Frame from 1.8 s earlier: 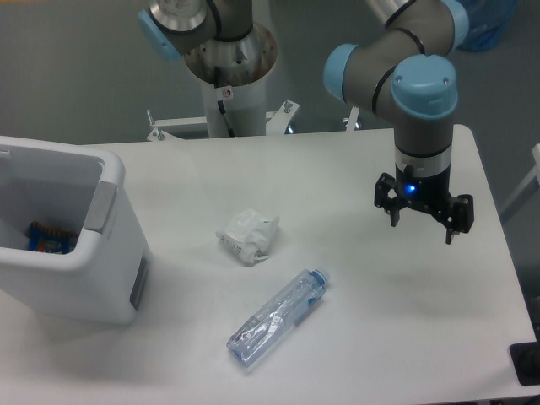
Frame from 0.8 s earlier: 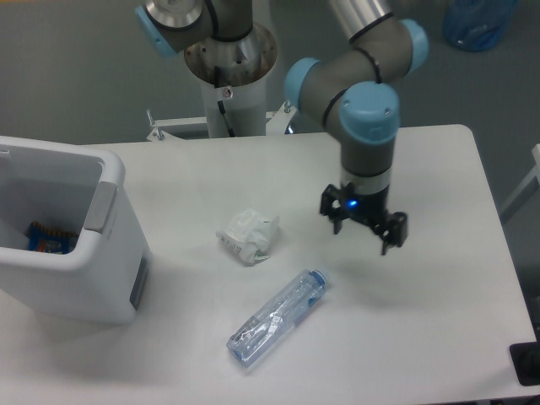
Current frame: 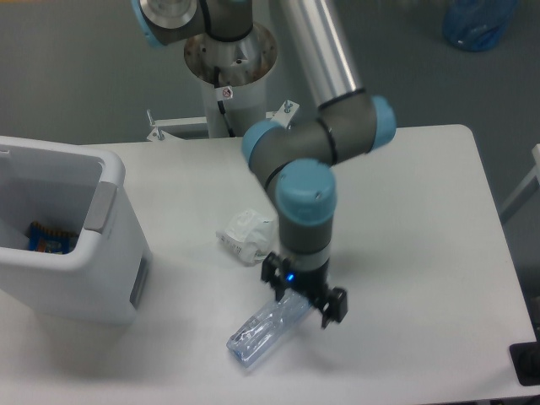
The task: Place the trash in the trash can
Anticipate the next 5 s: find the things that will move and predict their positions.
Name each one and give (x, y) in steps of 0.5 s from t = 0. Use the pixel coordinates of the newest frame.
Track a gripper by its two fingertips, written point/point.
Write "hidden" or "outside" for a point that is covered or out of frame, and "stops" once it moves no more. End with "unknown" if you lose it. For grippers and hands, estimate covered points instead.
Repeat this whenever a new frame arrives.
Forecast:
clear plastic bottle: (278, 318) (278, 318) (278, 318) (276, 313) (275, 313) (250, 321) (184, 306) (72, 224) (50, 213) (40, 211) (39, 223)
gripper: (323, 327)/(280, 303) (284, 349)/(246, 320) (268, 364)/(230, 336) (257, 359)/(236, 345) (252, 357)/(236, 347) (247, 368)/(225, 358) (172, 343)/(145, 326) (46, 235)/(21, 205) outside outside (27, 228)/outside

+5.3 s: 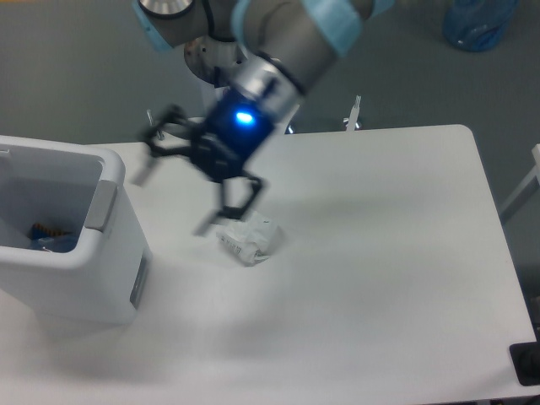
crumpled white wrapper: (248, 236) (248, 236) (248, 237) (247, 238) (241, 247) (231, 258) (185, 245) (93, 208) (47, 207) (66, 225) (73, 227)
gripper: (187, 225)/(133, 176) (310, 241)/(259, 226) (293, 238)/(252, 220) (282, 241)/(256, 227) (268, 235)/(268, 235) (267, 244)/(267, 244) (237, 241)/(237, 241) (136, 194)/(136, 194) (93, 199)/(43, 158) (94, 200)/(44, 160) (260, 245)/(201, 223)

